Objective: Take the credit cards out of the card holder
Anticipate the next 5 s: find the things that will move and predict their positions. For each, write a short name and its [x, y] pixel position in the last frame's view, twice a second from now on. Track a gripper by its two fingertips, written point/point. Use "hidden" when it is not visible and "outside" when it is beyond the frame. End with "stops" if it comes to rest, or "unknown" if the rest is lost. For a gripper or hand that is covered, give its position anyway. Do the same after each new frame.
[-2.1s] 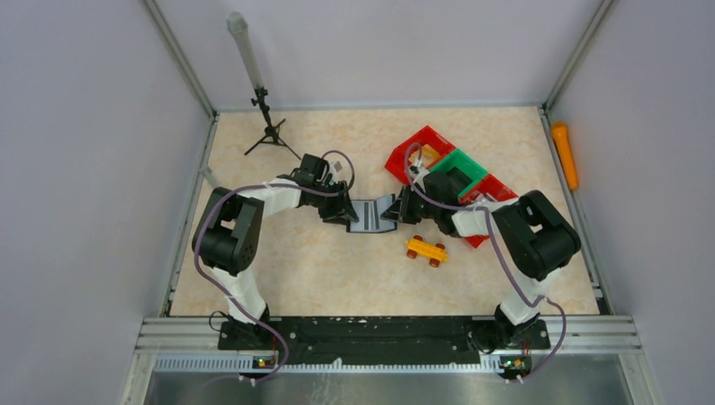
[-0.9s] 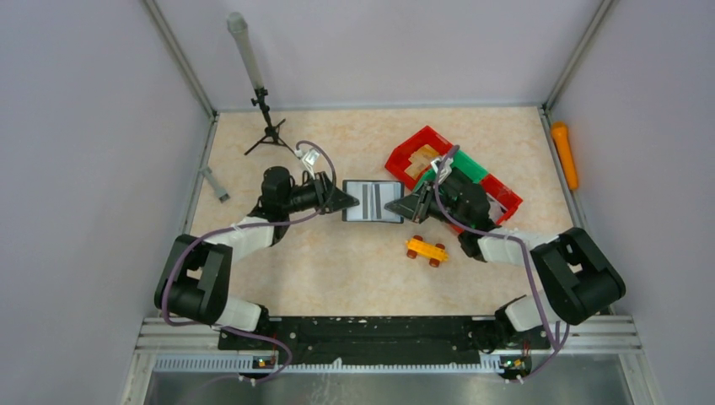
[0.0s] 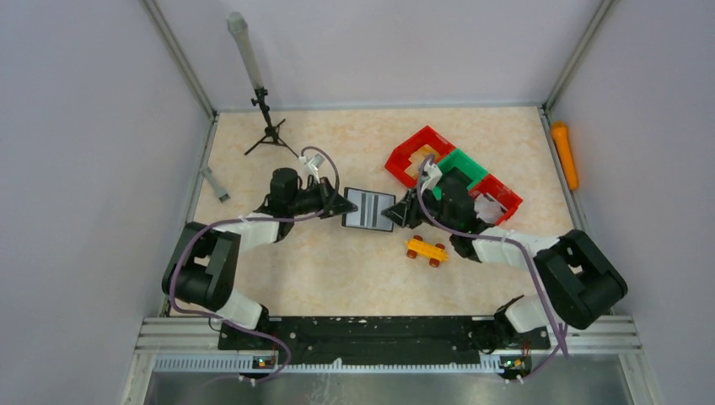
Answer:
black card holder: [369, 210] [378, 198] [389, 200] [390, 200] [392, 202] [392, 203] [392, 204] [392, 207] [392, 207] [391, 203] [391, 201]
grey credit card with black stripe: [371, 210] [381, 198] [390, 200] [391, 200] [393, 202] [393, 203] [393, 205] [393, 208] [393, 208] [392, 203] [392, 201]
robot's left gripper: [357, 207]/[357, 207] [366, 197]/[366, 197] [376, 200]/[376, 200] [378, 200]/[378, 200] [379, 201]/[379, 201] [379, 202]/[379, 202] [379, 202]/[379, 202] [380, 207]/[380, 207] [381, 207]/[381, 207] [378, 200]/[378, 200] [378, 200]/[378, 200]

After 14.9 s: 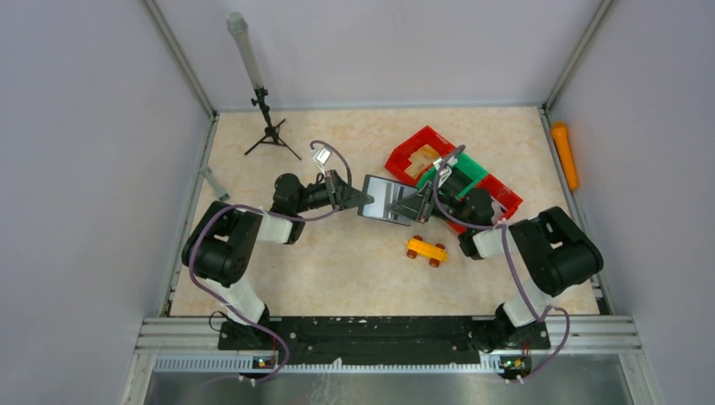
black card holder: [388, 200] [388, 199] [385, 199] [383, 197] [374, 195] [363, 195] stops
grey credit card with black stripe: [391, 200] [391, 200] [390, 199] [388, 198] [387, 196] [398, 188] [423, 174] hidden hidden hidden hidden
robot's left gripper: [373, 198]/[373, 198] [372, 197]/[372, 197] [371, 196]/[371, 196] [370, 196]/[370, 196] [364, 195]/[364, 195] [358, 195]/[358, 195] stops
robot's right gripper: [387, 206]/[387, 205] [387, 205]/[388, 205] [388, 205]/[388, 204] [388, 204]/[388, 204] [394, 202]/[394, 202] [406, 197]/[406, 197] [433, 175]/[433, 175] [456, 164]/[456, 164] [478, 176]/[479, 176] [493, 198]/[493, 198] [491, 203]/[491, 203]

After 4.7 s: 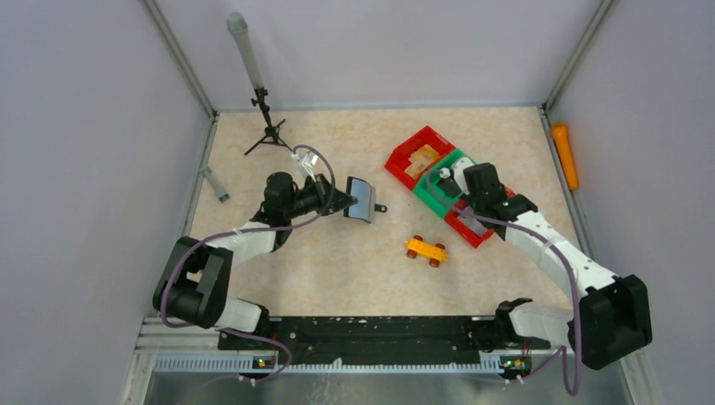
black card holder: [360, 199] [360, 199] [360, 199] [362, 197] [368, 195] [368, 201] [364, 208] [362, 211] stops
robot's left gripper: [357, 199]/[357, 199] [357, 199]/[357, 199] [357, 199]/[357, 199] [358, 198]/[358, 198] [362, 195]/[362, 195] [363, 201]/[363, 201] [351, 205]/[351, 205] [347, 210]/[347, 210] [337, 212]/[343, 210] [341, 202]/[352, 202] [360, 216]/[360, 216]
robot's right gripper: [495, 202]/[495, 202] [490, 202]/[491, 202] [472, 215]/[490, 193] [429, 177]/[462, 167] [402, 193]/[428, 192] [398, 198]/[419, 196] [397, 203]/[415, 201] [390, 208]/[407, 206] [392, 212]/[394, 211] stops

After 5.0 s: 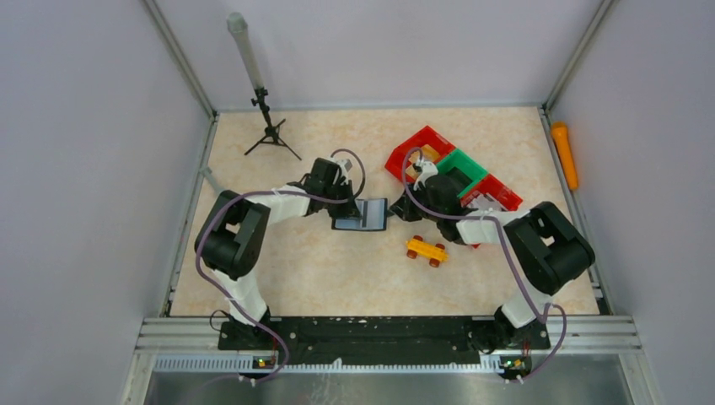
robot's left gripper: [360, 216]/[360, 216] [353, 215]/[353, 215] [353, 214]/[353, 214] [355, 214]/[355, 214] [359, 214]/[359, 214] [362, 215]/[362, 215] [358, 211]/[363, 210] [356, 211]/[371, 214] [360, 214]/[381, 222] [364, 217]/[385, 231] [361, 221]/[371, 227]
robot's right gripper: [391, 208]/[391, 208] [387, 208]/[390, 208] [379, 214]/[395, 214] [371, 212]/[386, 213] [374, 215]/[386, 216] [379, 216]/[388, 217] [383, 216]/[398, 216] [393, 226]/[401, 227] [395, 220]/[395, 220] [388, 214]/[389, 214] [385, 214]/[386, 214]

